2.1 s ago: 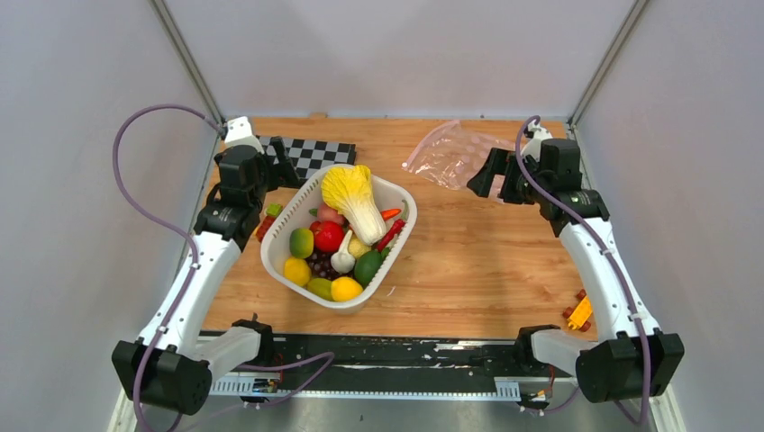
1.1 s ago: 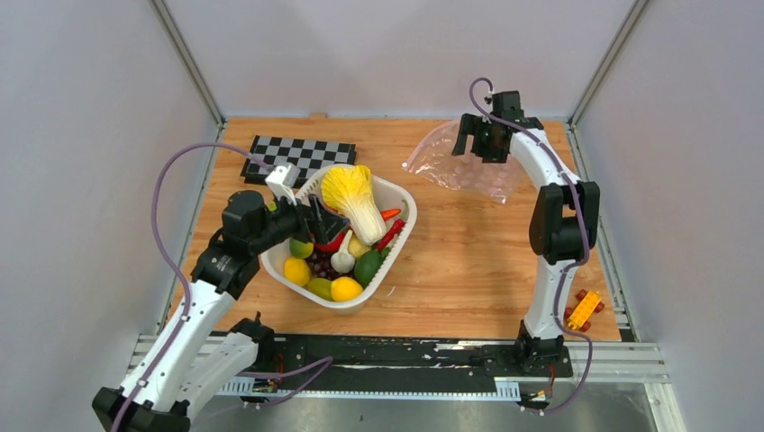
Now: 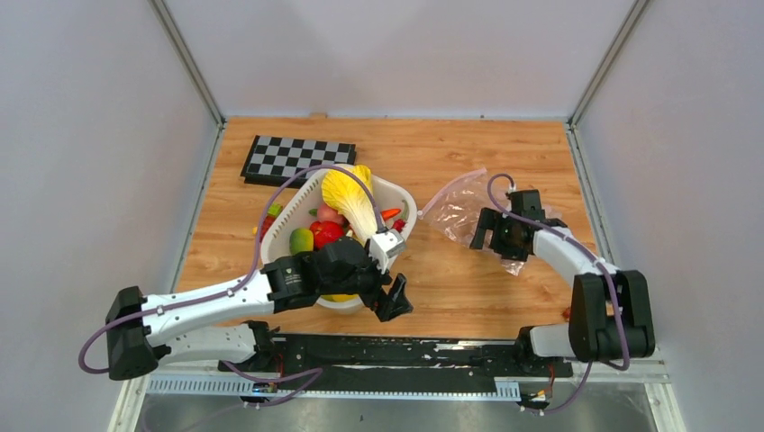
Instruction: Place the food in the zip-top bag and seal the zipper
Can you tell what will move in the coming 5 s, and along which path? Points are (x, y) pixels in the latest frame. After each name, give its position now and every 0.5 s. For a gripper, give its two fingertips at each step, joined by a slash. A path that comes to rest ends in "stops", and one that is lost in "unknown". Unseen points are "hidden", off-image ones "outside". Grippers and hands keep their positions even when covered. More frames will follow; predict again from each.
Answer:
clear zip-top bag: (488, 221) (486, 224) (485, 227) (485, 227) (484, 227) (482, 227) (485, 228) (482, 239) (471, 260) (469, 280) (458, 276)
yellow napa cabbage: (352, 200) (337, 191) (316, 182) (308, 180) stops
white basket of toy produce: (338, 237) (324, 228) (306, 220) (300, 218) stops
robot's left gripper: (392, 281)/(411, 306) (390, 259)/(415, 279) (372, 218)/(400, 231) (372, 228)/(397, 241) (353, 231)/(379, 242) (349, 235)/(375, 246) (346, 242)/(372, 253) (344, 251)/(369, 262) (350, 268)/(373, 278) (373, 294)/(395, 306) (393, 280)/(412, 291)
robot's right gripper: (472, 245)/(501, 254) (478, 234)/(508, 243) (468, 238)/(496, 247) (458, 213)/(486, 222) (453, 166)/(479, 175) (452, 180)/(475, 184) (452, 191)/(472, 191) (454, 208)/(456, 208) (430, 253)/(432, 253) (426, 274)/(427, 274) (419, 269)/(420, 269)

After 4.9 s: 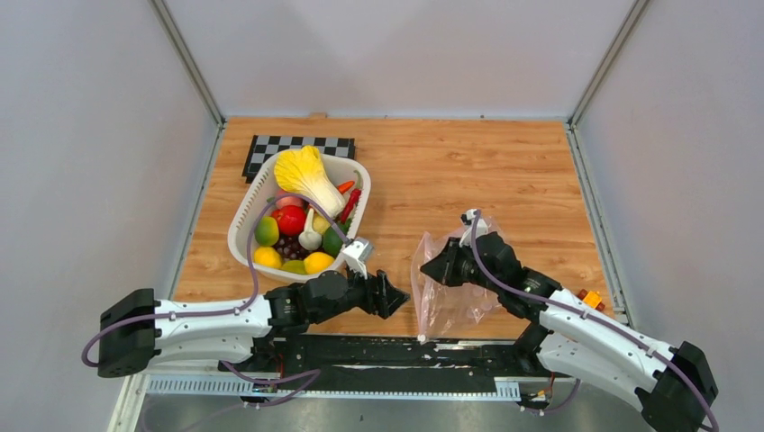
clear zip-top bag: (460, 277) (455, 275) (454, 268) (436, 228) (415, 221) (414, 222) (415, 227) (423, 233) (433, 235) stops
robot's left gripper: (389, 283)/(409, 295) (400, 284)/(413, 292) (414, 288)/(414, 288) (409, 263)/(409, 263) (408, 255)/(408, 255) (408, 256)/(408, 256) (404, 259)/(404, 259) (386, 251)/(386, 251) (396, 251)/(411, 258) (415, 231)/(420, 233) (397, 225)/(397, 225)
robot's right gripper: (422, 268)/(423, 268) (417, 268)/(417, 268) (425, 268)/(426, 268) (427, 257)/(439, 254) (416, 255)/(437, 249) (414, 245)/(430, 242) (415, 250)/(418, 250) (451, 250)/(452, 250) (449, 243)/(451, 242) (433, 253)/(434, 253) (443, 250)/(444, 250)

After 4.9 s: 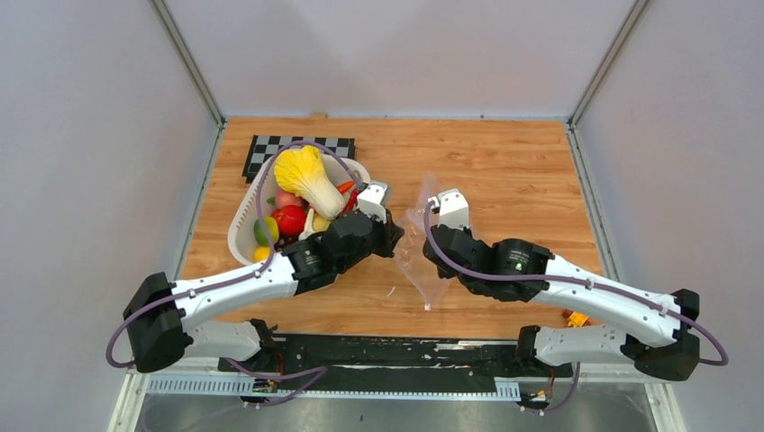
clear zip-top bag: (431, 240) (444, 232) (447, 228) (437, 229) (432, 231) (431, 233) (430, 233) (432, 228) (433, 219) (425, 216) (420, 216)
yellow napa cabbage: (308, 180) (308, 180) (308, 180) (310, 181) (312, 183) (315, 187) (315, 188) (309, 184) (306, 177) (335, 187) (362, 199)
robot's left gripper: (402, 229)/(402, 229) (405, 215)/(420, 220) (394, 215)/(422, 229) (320, 186)/(352, 187) (273, 168)/(304, 166) (287, 164)/(310, 166) (297, 175)/(306, 177) (297, 178)/(297, 178) (288, 168)/(288, 168) (316, 170)/(316, 170) (347, 189)/(347, 189)
robot's right gripper: (440, 251)/(441, 250) (449, 244)/(451, 244) (453, 228)/(454, 228) (437, 226)/(438, 226) (434, 228)/(435, 228) (431, 231)/(432, 231) (431, 235)/(432, 235) (436, 227)/(437, 227) (440, 220)/(441, 220) (428, 210)/(429, 210) (413, 209)/(414, 210)

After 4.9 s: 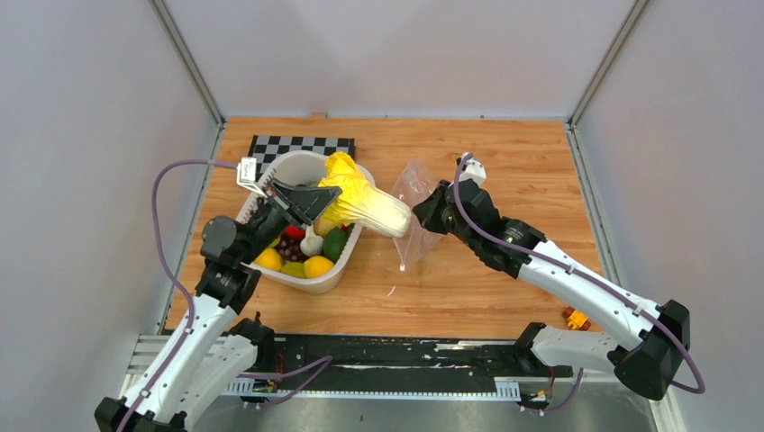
clear zip-top bag: (419, 215) (423, 221) (428, 227) (432, 228) (435, 227) (432, 232) (430, 235) (431, 241) (431, 245) stops
yellow napa cabbage: (361, 198) (365, 201) (369, 203) (371, 208) (372, 211) (361, 211) (365, 209) (362, 211) stops
robot's left gripper: (339, 186)/(339, 186) (346, 189)/(346, 189) (347, 189)/(347, 189) (347, 195)/(347, 195) (344, 198)/(344, 198) (342, 200)/(342, 200) (355, 199)/(355, 199) (360, 204)/(360, 204) (340, 199)/(340, 199) (347, 205)/(347, 205) (340, 201)/(340, 201)
robot's right gripper: (416, 208)/(417, 209) (413, 211)/(414, 211) (413, 217)/(414, 218) (418, 221)/(419, 221) (418, 215)/(419, 216) (419, 215)/(420, 216) (406, 218)/(407, 218) (394, 223)/(395, 223) (389, 217)/(390, 217) (374, 215)/(375, 215) (382, 219)/(383, 219)

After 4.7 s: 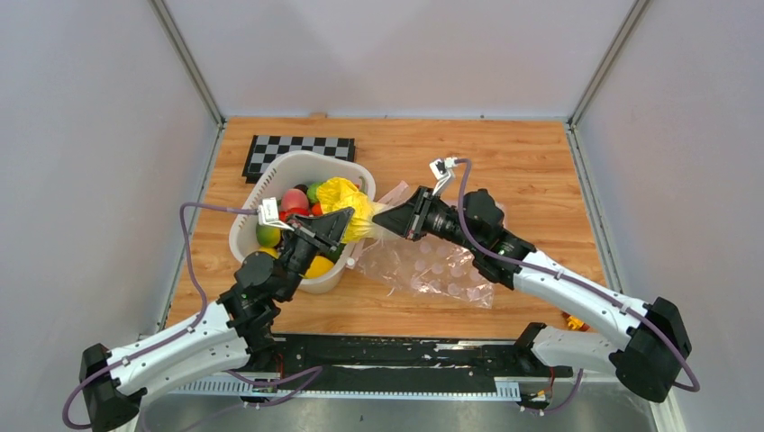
clear zip-top bag: (432, 248) (432, 251) (431, 254) (433, 252) (439, 256) (443, 256) (432, 258) (420, 260) (409, 262) stops
robot's left gripper: (351, 207)/(351, 207) (337, 199)/(337, 199) (358, 210)/(358, 210) (349, 206)/(349, 206) (355, 207)/(355, 207) (360, 210)/(360, 210) (343, 210)/(353, 210) (316, 214)/(338, 218) (328, 254)/(342, 260) (335, 257)/(349, 262) (341, 255)/(347, 257)
robot's right gripper: (374, 217)/(374, 217) (381, 220)/(382, 220) (374, 219)/(375, 219) (378, 226)/(378, 226) (378, 228)/(379, 227) (369, 232)/(369, 231) (357, 236)/(358, 236) stops

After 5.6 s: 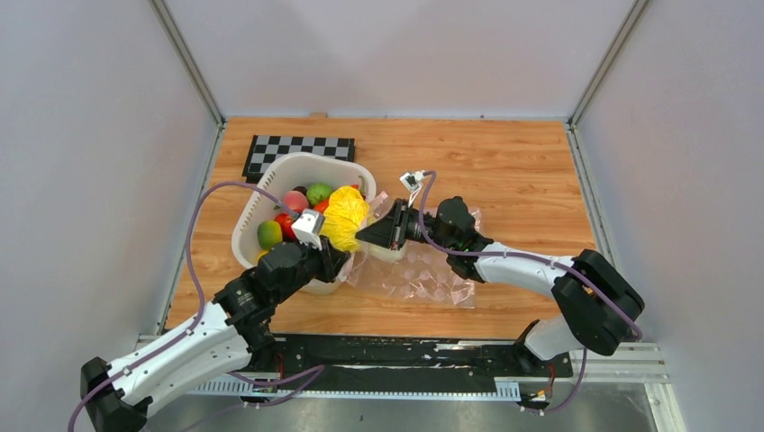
clear zip-top bag: (417, 254) (419, 251) (432, 255) (445, 262) (445, 251) (447, 257) (447, 252) (434, 259) (386, 274) (445, 290) (442, 273)
yellow napa cabbage: (358, 224) (364, 224) (376, 231) (390, 237) (395, 234) (396, 236) (399, 236) (397, 231) (387, 218) (410, 256) (392, 248)
robot's left gripper: (347, 253)/(349, 254) (350, 251)/(350, 251) (353, 249)/(362, 253) (363, 255)/(372, 259) (375, 251)/(387, 256) (377, 252)/(385, 254) (386, 256)/(388, 257) (385, 254)/(385, 254) (383, 232)/(383, 232) (368, 249)/(382, 257) (359, 246)/(376, 255)
robot's right gripper: (356, 233)/(356, 233) (360, 231)/(361, 230) (374, 224)/(374, 224) (387, 223)/(387, 222) (389, 221)/(389, 220) (392, 219)/(392, 219) (391, 217)/(391, 217) (390, 218)/(390, 218) (398, 219)/(399, 219) (398, 236)/(398, 236) (404, 231)/(404, 231)

